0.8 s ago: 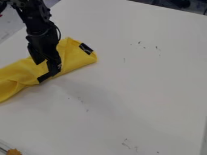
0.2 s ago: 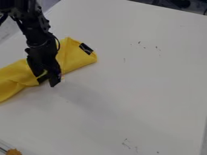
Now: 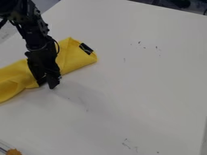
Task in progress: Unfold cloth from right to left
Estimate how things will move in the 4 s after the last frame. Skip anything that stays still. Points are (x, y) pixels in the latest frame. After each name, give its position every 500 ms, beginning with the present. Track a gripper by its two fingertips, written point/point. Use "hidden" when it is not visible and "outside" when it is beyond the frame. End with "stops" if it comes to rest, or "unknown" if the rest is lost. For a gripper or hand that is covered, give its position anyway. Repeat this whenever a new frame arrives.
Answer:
yellow cloth with black tape: (43, 70) (43, 69) (41, 66) (39, 63) (38, 63) (38, 62) (37, 61) (36, 58) (35, 58)
black robot gripper: (41, 81)/(53, 88) (42, 73)/(49, 75) (37, 59)/(42, 58) (25, 41)/(28, 40) (16, 45)/(19, 45) (16, 44)/(19, 45) (15, 41)/(18, 43) (3, 31)/(13, 33) (0, 27)/(11, 28)

